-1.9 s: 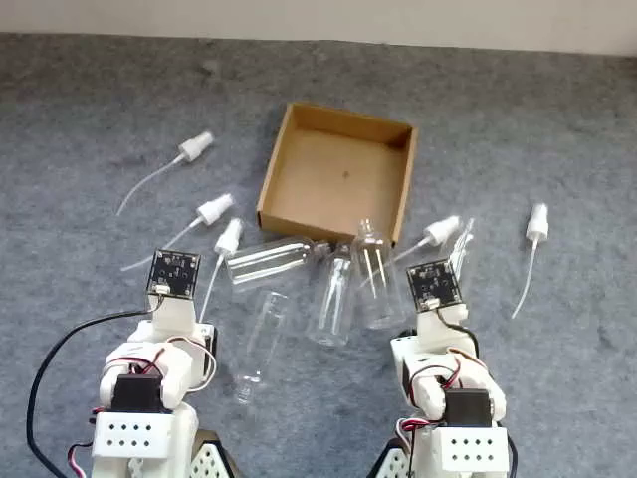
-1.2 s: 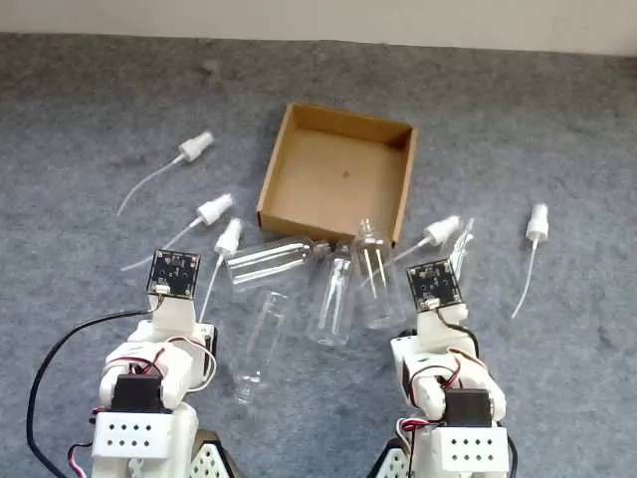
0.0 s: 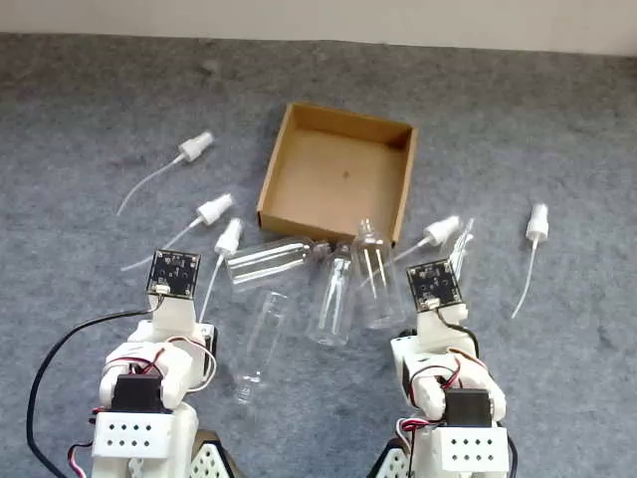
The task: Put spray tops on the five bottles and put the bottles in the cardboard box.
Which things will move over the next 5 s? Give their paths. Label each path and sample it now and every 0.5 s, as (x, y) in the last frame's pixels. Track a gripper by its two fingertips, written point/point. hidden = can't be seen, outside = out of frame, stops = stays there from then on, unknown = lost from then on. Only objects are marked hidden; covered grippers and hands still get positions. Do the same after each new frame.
white spray top with tube: (222, 255) (222, 255) (220, 255) (217, 254) (218, 254) (218, 254) (218, 254) (218, 254) (210, 250) (203, 246) (203, 246)
clear plastic bottle: (452, 267) (452, 267) (454, 267) (456, 267) (455, 267) hidden (458, 276) (459, 278) hidden hidden hidden
clear plastic bottle: (376, 277) (376, 277) (380, 275) (385, 272) (385, 272) (390, 269) stops
left gripper: (181, 309)/(189, 310) (181, 309)/(189, 310) (176, 309)/(184, 310) (168, 310)/(176, 313) (169, 313)/(177, 316) (169, 313)/(177, 316) (169, 313)/(177, 316) (169, 313)/(177, 316) (151, 281)/(160, 285) (145, 234)/(160, 242) (168, 213)/(194, 233)
right gripper: (417, 311)/(425, 309) (417, 311)/(425, 309) (427, 304)/(435, 302) (417, 281)/(426, 279) (366, 257)/(378, 250) (390, 250)/(410, 243) (468, 234)/(500, 236) (462, 246)/(500, 246) (482, 263)/(521, 256) (510, 278)/(545, 266) (512, 286)/(545, 272)

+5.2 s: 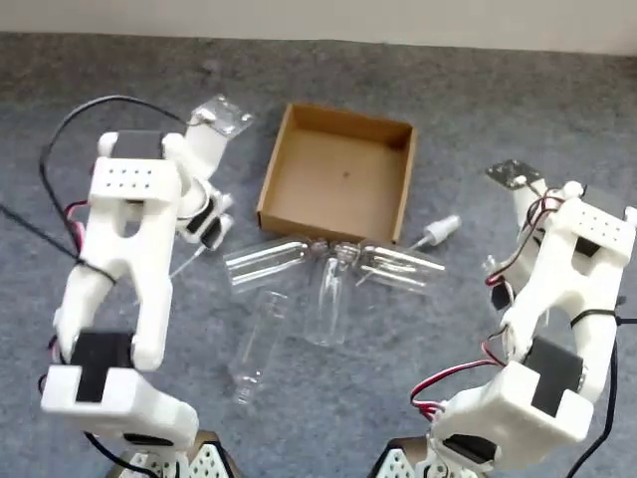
white spray top with tube: (203, 246) (203, 246) (203, 246) hidden hidden hidden hidden hidden hidden hidden (141, 157)
clear plastic bottle: hidden hidden hidden hidden hidden (477, 300) (495, 302) (501, 302) hidden hidden (286, 276)
left gripper: (175, 210)/(206, 234) (195, 221)/(224, 244) (202, 229)/(217, 242) (192, 235)/(206, 246) (181, 240)/(196, 251) (171, 246)/(185, 255) (169, 248)/(183, 257) (169, 248)/(183, 257) (160, 232)/(178, 237) (137, 192)/(164, 188) (114, 152)/(151, 138)
right gripper: (510, 289)/(541, 274) (510, 289)/(541, 274) (510, 289)/(541, 274) (509, 288)/(543, 277) (509, 287)/(545, 281) (509, 287)/(547, 284) (496, 268)/(537, 269) (485, 290)/(523, 289) (456, 301)/(488, 293) (375, 296)/(410, 280) (295, 292)/(331, 267)

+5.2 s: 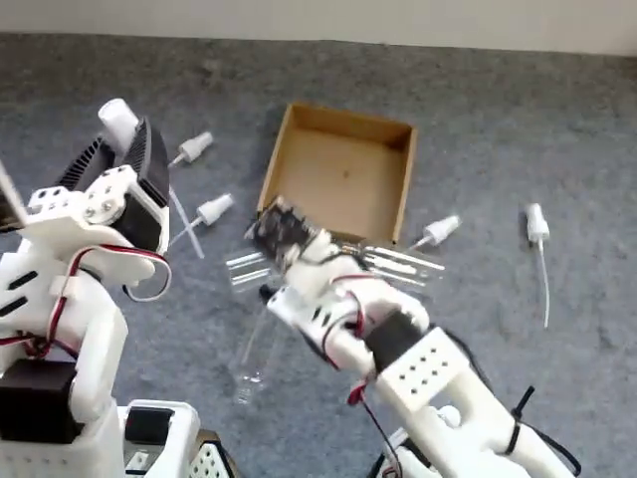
white spray top with tube: (141, 157) (170, 176) (202, 201) (226, 222) (248, 243) (278, 242) (296, 175) (300, 150) (301, 139) hidden hidden
clear plastic bottle: (286, 276) (263, 301) (261, 304) (265, 299) (270, 293) (287, 284) (296, 220) (295, 192) (293, 177) (299, 160) (309, 142)
left gripper: (105, 136)/(145, 118) (138, 160)/(173, 140) (176, 188)/(208, 172) (201, 203)/(235, 195) (224, 216)/(261, 216) (230, 231)/(277, 235) (218, 233)/(278, 237) (214, 225)/(272, 232) (213, 216)/(265, 226) (209, 211)/(252, 219) (202, 209)/(235, 213)
right gripper: (263, 290)/(300, 262) (236, 305)/(277, 282) (232, 307)/(274, 284) (241, 304)/(280, 281) (252, 301)/(287, 277) (268, 290)/(304, 268) (270, 205)/(314, 192) (271, 177)/(315, 165) (273, 168)/(314, 155) (281, 155)/(320, 143) (294, 139)/(329, 130)

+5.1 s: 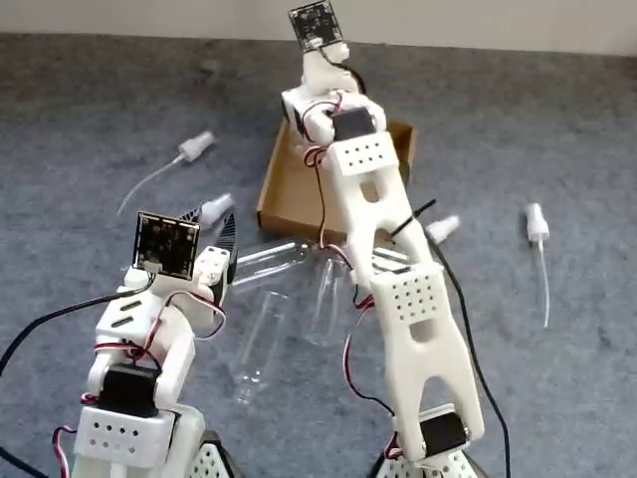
clear plastic bottle: (393, 266) (393, 266) (393, 266) (393, 266) (393, 266) (393, 266) (393, 266) (393, 266) (395, 270) (404, 291) (429, 304)
left gripper: (201, 208)/(232, 212) (201, 208)/(232, 212) (201, 208)/(232, 212) (201, 208)/(232, 212) (201, 208)/(232, 212) (201, 208)/(232, 212) (199, 210)/(231, 213) (190, 216)/(228, 218) (186, 222)/(228, 225) (187, 222)/(229, 225) (160, 211)/(202, 220)
right gripper: (297, 135)/(331, 127) (297, 140)/(331, 130) (296, 140)/(334, 130) (292, 140)/(336, 127) (292, 127)/(341, 116) (327, 102)/(378, 92) (411, 138)/(460, 128) (362, 249)/(399, 225) (365, 271)/(398, 245) (381, 291)/(412, 266) (410, 302)/(441, 280)

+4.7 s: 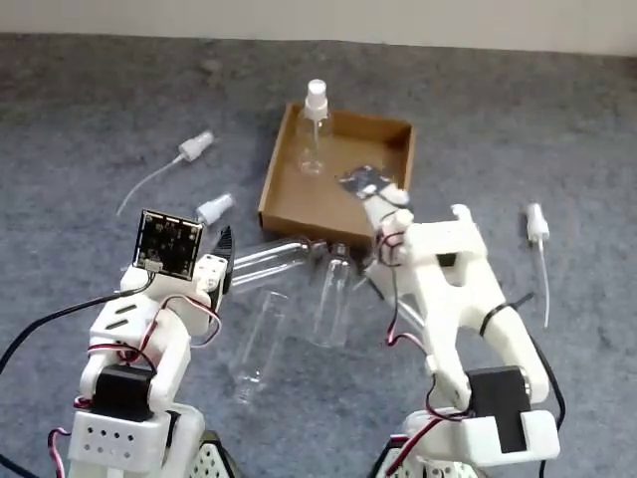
clear plastic bottle: (408, 299) (443, 307) (451, 308) (451, 308) (451, 308) (467, 312) (488, 317) (488, 317) (485, 317) (424, 293) (350, 263)
white spray top with curved tube: (178, 160) (178, 160) (178, 160) hidden hidden (156, 228) (167, 297) (190, 312) (195, 315) (173, 273) (146, 222)
left gripper: (187, 222)/(229, 225) (142, 204)/(184, 217) (150, 121)/(186, 139) (173, 139)/(198, 157) (172, 168)/(187, 179) (161, 208)/(176, 219) (173, 273)/(190, 285) (187, 284)/(212, 296) (195, 290)/(214, 300) (166, 248)/(190, 250) (128, 194)/(160, 187)
right gripper: (387, 299)/(418, 275) (425, 305)/(456, 284) (433, 304)/(461, 286) (433, 304)/(461, 286) (433, 304)/(461, 286) (447, 307)/(476, 292) (469, 307)/(501, 298) (469, 307)/(501, 298) (465, 311)/(497, 303) (405, 295)/(438, 280) (331, 275)/(366, 250)

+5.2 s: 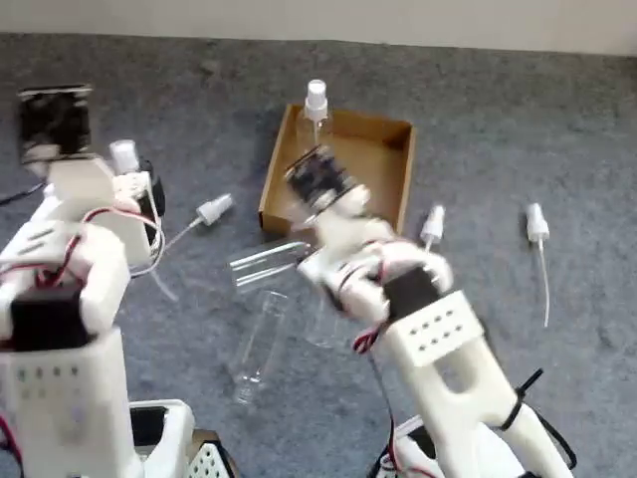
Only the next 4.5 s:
clear plastic bottle: (320, 251) (275, 300) (269, 308) (270, 309) stops
white spray top with curved tube: (135, 201) (142, 183) (156, 181) (167, 190) (173, 197) (173, 188) (185, 193) (199, 202) (214, 216) (229, 230)
left gripper: (112, 172)/(148, 162) (97, 162)/(142, 144) (110, 161)/(154, 141) (123, 170)/(167, 151) (131, 177)/(176, 160) (129, 169)/(175, 152) (144, 174)/(187, 158) (160, 181)/(202, 168) (178, 194)/(218, 183) (197, 206)/(235, 198)
right gripper: (302, 267)/(337, 238) (260, 304)/(295, 280) (255, 310)/(290, 287) (256, 312)/(291, 288) (258, 314)/(293, 290) (258, 314)/(293, 290) (260, 317)/(295, 292) stops

